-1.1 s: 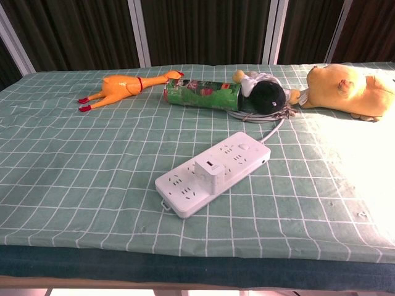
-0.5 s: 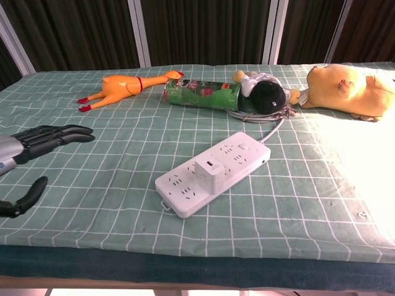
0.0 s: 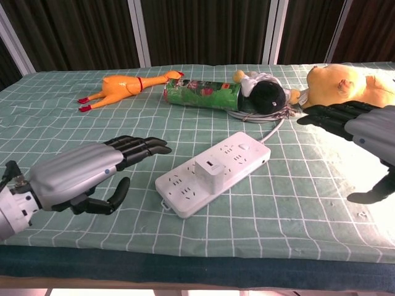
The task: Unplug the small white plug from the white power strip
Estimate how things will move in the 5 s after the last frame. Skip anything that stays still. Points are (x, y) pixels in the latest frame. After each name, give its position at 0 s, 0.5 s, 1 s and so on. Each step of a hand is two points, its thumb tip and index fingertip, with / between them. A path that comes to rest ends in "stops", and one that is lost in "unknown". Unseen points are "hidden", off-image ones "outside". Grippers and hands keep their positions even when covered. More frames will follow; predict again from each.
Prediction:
small white plug: (209, 175) (209, 175) (210, 175) (210, 176) (208, 178) (207, 177) (207, 174) (207, 170) (215, 158) (302, 141) (338, 174)
left: (127, 179)/(171, 150) (151, 211)/(193, 186) (159, 218)/(200, 193) (158, 221)/(200, 195) (155, 222)/(198, 196) (155, 221)/(197, 195) (156, 220)/(199, 194) (157, 221)/(199, 195) (158, 217)/(200, 193) (149, 195)/(193, 170) (136, 189)/(178, 159)
right: (348, 198)/(297, 121) (303, 214)/(252, 140) (284, 218)/(231, 148) (243, 206)/(193, 142) (221, 203)/(184, 159) (212, 200)/(186, 170) (210, 195)/(188, 168) (208, 190)/(188, 162) (215, 180)/(196, 151) (307, 162)/(281, 137) (357, 188)/(320, 166)

